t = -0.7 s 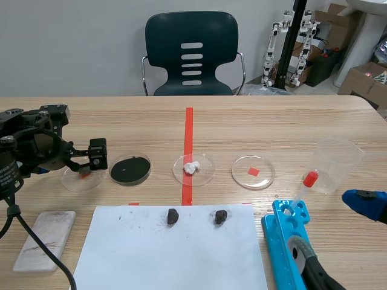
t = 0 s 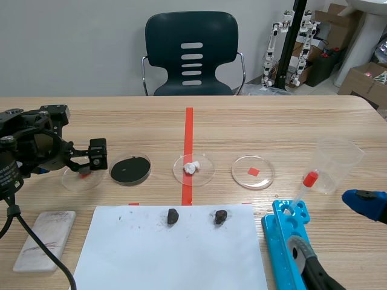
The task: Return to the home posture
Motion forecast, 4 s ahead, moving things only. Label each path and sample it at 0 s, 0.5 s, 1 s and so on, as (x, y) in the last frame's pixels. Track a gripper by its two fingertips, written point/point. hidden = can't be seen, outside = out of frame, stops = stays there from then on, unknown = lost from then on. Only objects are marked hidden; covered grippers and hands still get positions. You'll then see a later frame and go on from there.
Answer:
left gripper: (48, 170)/(99, 163) (43, 142)/(97, 140) (42, 123)/(100, 130) (51, 143)/(114, 167) (44, 168)/(108, 202) (48, 173)/(111, 215) stops

